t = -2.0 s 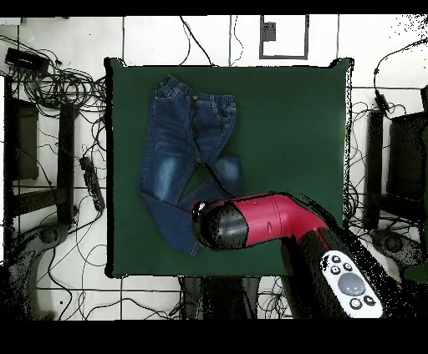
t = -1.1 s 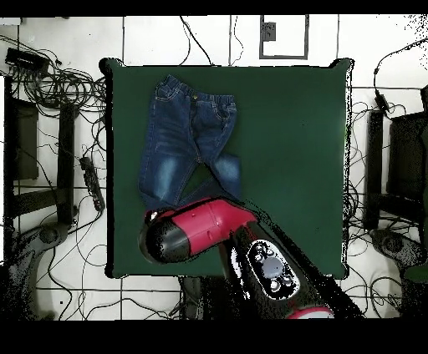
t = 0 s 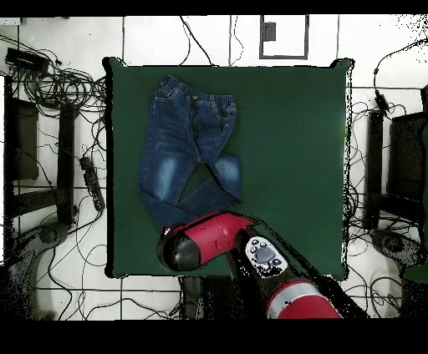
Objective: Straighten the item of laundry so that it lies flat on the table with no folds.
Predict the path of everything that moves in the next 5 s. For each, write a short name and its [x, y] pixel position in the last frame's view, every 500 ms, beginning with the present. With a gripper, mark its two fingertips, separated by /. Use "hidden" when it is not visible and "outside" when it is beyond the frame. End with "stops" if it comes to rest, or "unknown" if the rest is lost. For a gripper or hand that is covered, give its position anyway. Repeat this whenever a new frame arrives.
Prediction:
blue jeans: [188, 161] [188, 161] [188, 161] [188, 161] [189, 161] [188, 161] [185, 162] [182, 162] stops
gripper: [176, 228]/[189, 227] [181, 236]/[194, 235] [182, 238]/[194, 236] [184, 238]/[195, 236] [192, 236]/[193, 236] [191, 236]/[192, 235] [182, 228]/[183, 228] [168, 222]/[169, 222] [156, 225]/[157, 225] [165, 225]/[166, 225] [168, 225]/[169, 225]

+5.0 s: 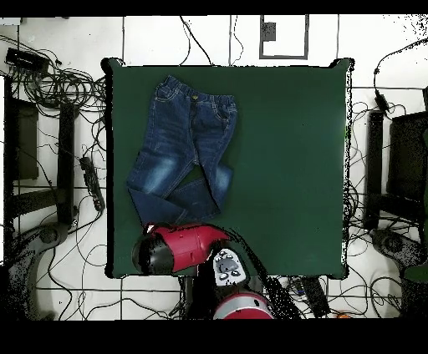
gripper: [167, 225]/[168, 225] [172, 225]/[173, 225] [169, 227]/[170, 227] [159, 234]/[160, 234] [157, 236]/[158, 236] [156, 238]/[157, 238] [150, 242]/[151, 242] [143, 246]/[144, 246] [143, 246]/[144, 246] [141, 245]/[143, 245] [129, 248]/[144, 250]

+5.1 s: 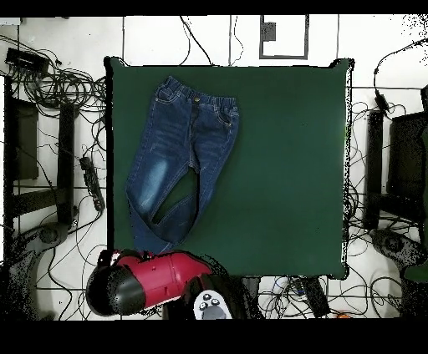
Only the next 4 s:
gripper: [128, 249]/[143, 250] [129, 248]/[143, 250] [146, 241]/[160, 243] [171, 234]/[185, 238] [182, 225]/[196, 229] [188, 204]/[201, 208] [186, 177]/[200, 180] [190, 151]/[204, 156] [209, 139]/[222, 144]

